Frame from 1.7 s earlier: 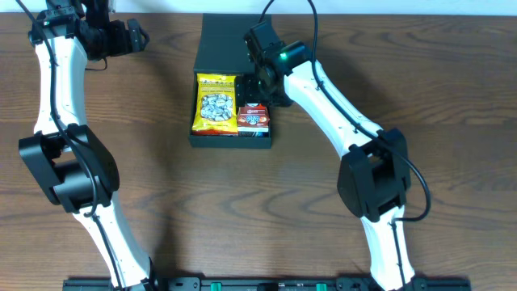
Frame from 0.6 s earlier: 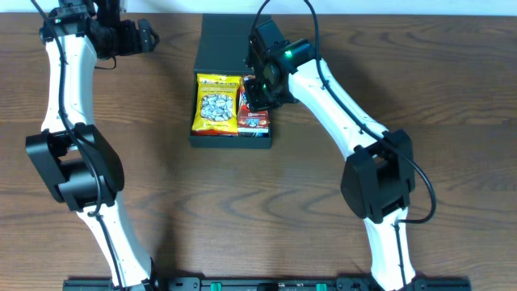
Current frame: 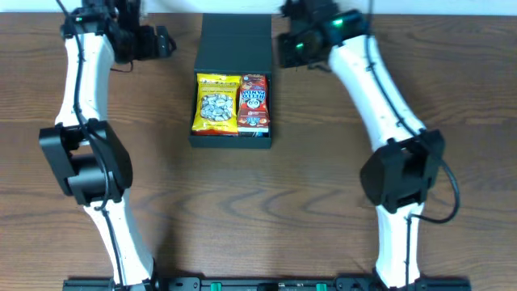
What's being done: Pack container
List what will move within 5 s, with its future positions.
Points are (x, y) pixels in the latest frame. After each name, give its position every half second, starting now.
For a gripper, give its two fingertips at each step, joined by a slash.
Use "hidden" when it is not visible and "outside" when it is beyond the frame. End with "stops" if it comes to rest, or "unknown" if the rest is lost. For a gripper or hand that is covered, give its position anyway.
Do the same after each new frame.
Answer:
dark green hinged box: (232, 82) (232, 82) (237, 83) (260, 84) (261, 85) (261, 85) (262, 90) (262, 102) stops
yellow candy bag: (216, 104) (216, 104) (221, 105) (244, 107) (246, 107) (246, 107) (247, 113) (246, 126) stops
red Hello Panda packet: (253, 103) (253, 103) (258, 104) (281, 106) (282, 107) (282, 107) (284, 111) (284, 125) stops
robot's left gripper: (144, 54)/(175, 48) (160, 88)/(181, 81) (199, 98)/(200, 98) (222, 100)/(222, 100) (195, 61)/(195, 61) (212, 65)/(212, 65) (231, 77)/(231, 77) (232, 90)/(232, 90) (221, 69)/(221, 69) (222, 71)/(223, 71) (220, 52)/(220, 52)
robot's right gripper: (285, 55)/(285, 55) (301, 90)/(301, 90) (292, 96)/(292, 96) (301, 103)/(301, 103) (336, 70)/(336, 70) (302, 73)/(302, 73) (290, 83)/(290, 83) (291, 97)/(291, 97) (291, 79)/(291, 79) (290, 78)/(290, 78) (288, 75)/(288, 75)

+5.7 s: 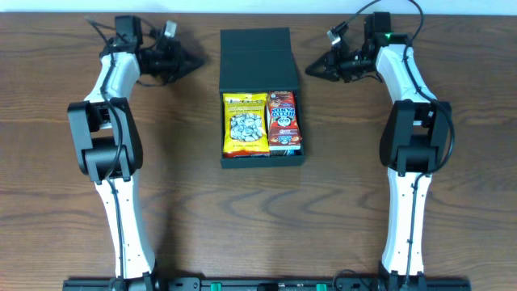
dark green hinged box: (260, 99) (260, 99) (260, 96) (260, 86) (261, 85) (262, 86) (263, 122) (263, 132) stops
robot's left gripper: (202, 63)/(202, 62) (216, 77)/(217, 77) (228, 66)/(228, 66) (230, 55)/(230, 55) (233, 43)/(233, 43) (253, 42)/(253, 42) (256, 35)/(256, 35) (264, 37)/(264, 37) (277, 30)/(279, 37) (287, 66)/(287, 66) (279, 105)/(279, 105)
robot's right gripper: (308, 71)/(308, 71) (298, 74)/(298, 74) (291, 71)/(291, 71) (296, 64)/(296, 64) (297, 57)/(297, 57) (300, 49)/(300, 49) (303, 75)/(303, 75) (312, 70)/(312, 70) (337, 46)/(337, 46) (371, 50)/(371, 50) (418, 42)/(418, 42)

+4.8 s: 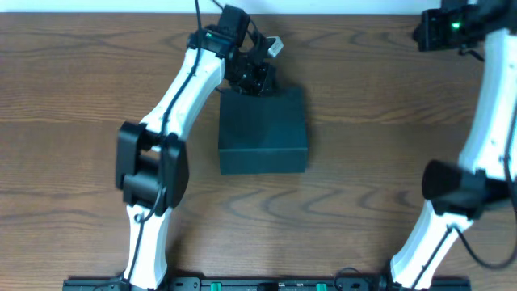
robot's left gripper: (279, 92)/(279, 92) (292, 132)/(293, 132) (294, 133)/(294, 134) (293, 135)/(294, 135) (293, 142)/(293, 142) (289, 146)/(289, 146) (289, 146)/(290, 146) (291, 142)/(291, 142) stops
robot's right gripper: (414, 34)/(414, 34) (418, 42)/(418, 42) (416, 41)/(416, 41) (405, 45)/(405, 45) (404, 45)/(404, 45) (405, 44)/(405, 44) (400, 45)/(400, 45) (366, 87)/(366, 87) (309, 174)/(309, 174) (286, 192)/(286, 192) (284, 175)/(284, 175)

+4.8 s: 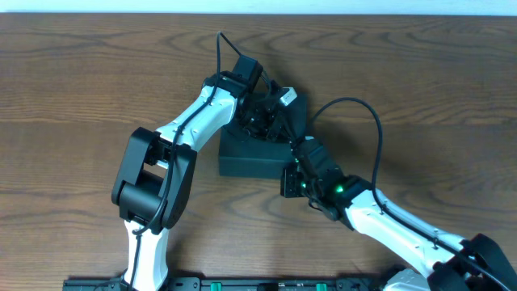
robot's left gripper: (292, 141)/(292, 141) (292, 141)/(292, 141) (292, 141)/(292, 141) (257, 102)/(258, 102) (242, 92)/(243, 92) (264, 125)/(264, 125) (266, 112)/(266, 112) (281, 137)/(282, 137) stops
robot's right gripper: (284, 177)/(284, 177) (285, 174)/(285, 174) (286, 175)/(286, 175) (324, 155)/(324, 155) (334, 151)/(334, 151) (328, 171)/(328, 171) (320, 178)/(320, 178) (318, 179)/(318, 179) (296, 183)/(296, 183) (293, 155)/(293, 155) (290, 157)/(290, 157)

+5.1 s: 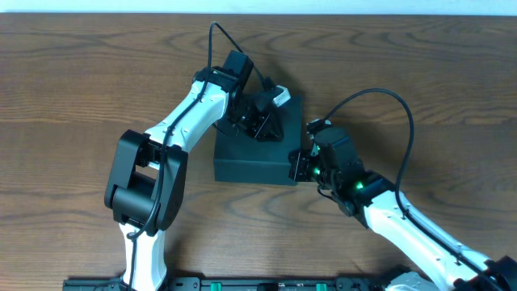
robot's left gripper: (280, 139)/(280, 139) (280, 138)/(281, 138) (280, 139)/(281, 139) (280, 139)/(281, 139) (272, 124)/(273, 124) (186, 83)/(186, 83) (164, 103)/(190, 99) (133, 112)/(167, 111) (91, 113)/(133, 117) (52, 139)/(110, 134) (95, 195)/(138, 180)
robot's right gripper: (290, 157)/(290, 157) (283, 185)/(283, 185) (278, 176)/(278, 176) (278, 173)/(278, 173) (326, 160)/(326, 160) (352, 147)/(358, 149) (331, 144)/(364, 157) stops

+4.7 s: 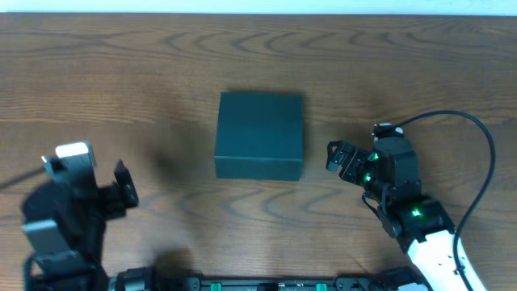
robot's left gripper: (67, 173)/(121, 163) (104, 198)/(143, 182) (103, 206)/(139, 187) (99, 206)/(135, 186) stops
robot's right gripper: (330, 145)/(364, 158) (330, 144)/(364, 158) (330, 144)/(364, 158) (330, 144)/(364, 158) (330, 144)/(364, 158) (332, 146)/(366, 159) (352, 169)/(389, 175) (345, 188)/(382, 188) stops

